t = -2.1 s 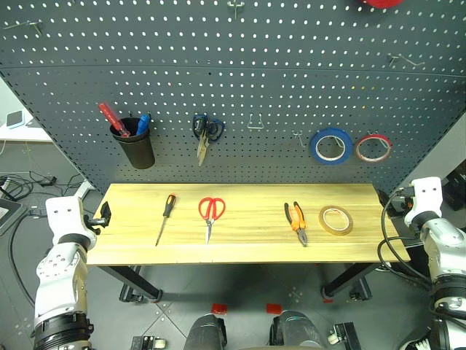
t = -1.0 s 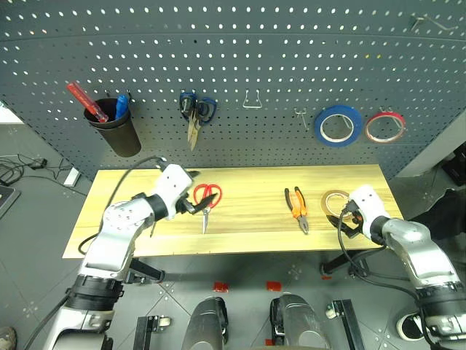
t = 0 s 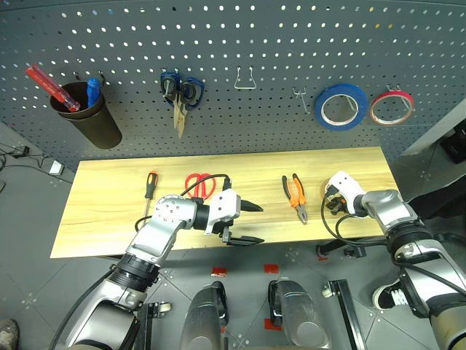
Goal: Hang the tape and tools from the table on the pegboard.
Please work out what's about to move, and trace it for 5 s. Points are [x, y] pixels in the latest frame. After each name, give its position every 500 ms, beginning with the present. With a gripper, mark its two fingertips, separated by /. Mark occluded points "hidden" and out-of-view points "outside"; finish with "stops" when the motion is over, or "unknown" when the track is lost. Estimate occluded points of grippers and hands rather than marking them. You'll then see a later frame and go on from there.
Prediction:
yellow tape roll: [338, 194] [344, 177] [315, 117] [303, 109] [296, 111] [296, 109] [295, 109] [294, 109] [296, 108] [298, 108] [303, 107]
orange and black pliers: [296, 197] [297, 197] [296, 198] [294, 197] [295, 197] [295, 197] [293, 196] [283, 171] [257, 110] [232, 50] [234, 44]
left gripper: [264, 210]/[265, 241] [245, 169]/[258, 193] [237, 136]/[258, 157] [241, 141]/[260, 165] [231, 164]/[244, 189] [217, 192]/[223, 218] [219, 194]/[223, 220] [217, 183]/[224, 208] [212, 154]/[226, 178] [207, 125]/[229, 148] [207, 110]/[233, 131]
right gripper: [327, 205]/[344, 201] [339, 193]/[345, 191] [298, 140]/[304, 135] [288, 149]/[298, 134] [274, 184]/[298, 164] [270, 196]/[298, 188] [281, 193]/[301, 189] [276, 169]/[290, 167] [249, 114]/[264, 110] [222, 58]/[238, 53] [223, 52]/[240, 46]

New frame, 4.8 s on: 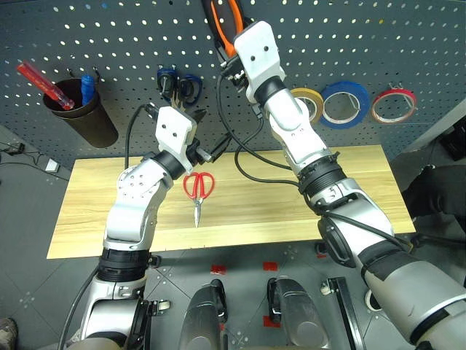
yellow tape roll: [301, 107] [307, 108] [310, 108] [305, 108] [307, 109] [308, 109] [310, 109] [311, 109] [309, 109] stops
orange and black pliers: [229, 39] [241, 51] [248, 60] [249, 59] [253, 58] [255, 58] [257, 58] [257, 57] [254, 57] [251, 57] [250, 57]
red-handled scissors: [198, 194] [201, 193] [203, 193] [202, 193] [203, 192] [203, 191] [204, 191] [206, 186] [212, 159] [208, 133] [183, 115]
left gripper: [206, 109]/[232, 131] [208, 111]/[234, 132] [204, 126]/[231, 143] [185, 170]/[216, 177] [183, 201]/[213, 204] [190, 205]/[213, 207] [195, 202]/[201, 203] [197, 197]/[203, 199] [201, 175]/[206, 176] [193, 155]/[200, 159] [167, 143]/[177, 147]
right gripper: [218, 47]/[234, 41] [230, 61]/[249, 55] [236, 88]/[268, 73] [240, 169]/[263, 146] [234, 220]/[251, 189] [235, 232]/[249, 199] [242, 229]/[255, 196] [253, 207]/[267, 172] [255, 179]/[275, 139] [254, 166]/[277, 123] [254, 152]/[279, 106]

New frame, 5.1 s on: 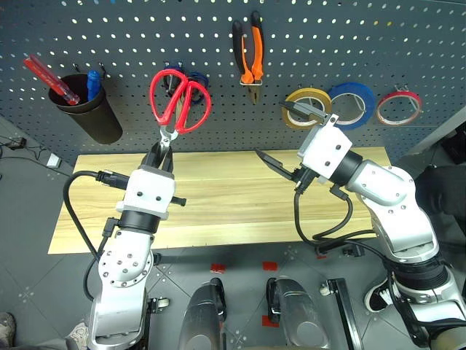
yellow tape roll: [307, 108] [304, 108] [303, 108] [305, 106] [306, 104] [307, 101] [311, 82] [309, 82] [308, 90] [305, 104] [301, 114]
orange and black pliers: [250, 57] [247, 57] [247, 58] [247, 55] [247, 51] [248, 47] [242, 25] [242, 25] [247, 34] [247, 51] [248, 66]
red-handled scissors: [175, 113] [177, 114] [178, 120] [177, 115] [176, 104] [175, 94] [159, 79] [160, 79] [168, 85] [175, 96] [181, 107]
black and orange screwdriver: hidden hidden hidden hidden hidden [145, 190] [136, 182] [133, 182] [141, 190] [74, 92] [27, 13]
left gripper: [159, 141]/[170, 145] [162, 140]/[172, 143] [164, 143]/[173, 146] [154, 154]/[170, 157] [138, 171]/[165, 173] [121, 187]/[159, 190] [117, 177]/[155, 178] [132, 175]/[139, 176] [141, 182]/[149, 185] [72, 83]/[81, 84] [21, 4]/[32, 2]
right gripper: [254, 149]/[279, 103] [246, 135]/[272, 88] [231, 132]/[256, 83] [217, 147]/[241, 104] [203, 168]/[227, 131] [189, 190]/[213, 159] [192, 194]/[218, 163] [199, 184]/[224, 155] [198, 190]/[217, 152] [199, 171]/[220, 134] [199, 156]/[223, 120]

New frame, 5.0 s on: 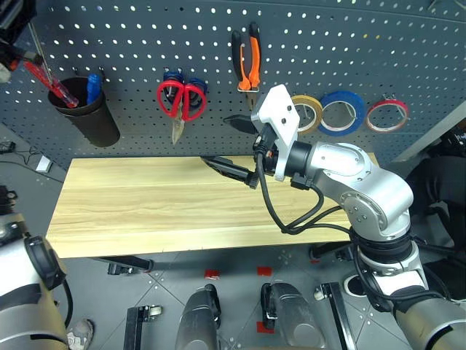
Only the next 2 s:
yellow tape roll: [301, 114] [296, 116] [296, 119] [288, 124] [291, 128]
orange and black pliers: [248, 66] [242, 69] [244, 73] [240, 82] [244, 87]
red-handled scissors: [181, 107] [179, 109] [181, 110] [181, 119] [187, 122]
black and orange screwdriver: [27, 13] [60, 53] [79, 87] [87, 95] [98, 98]
left gripper: [21, 4]/[32, 2] [50, 50]/[66, 50] [38, 23]/[90, 39] [86, 125]/[132, 126] [96, 168]/[134, 166]
right gripper: [199, 156]/[223, 120] [190, 149]/[215, 111] [197, 152]/[222, 116] [239, 163]/[266, 141] [272, 174]/[303, 167]

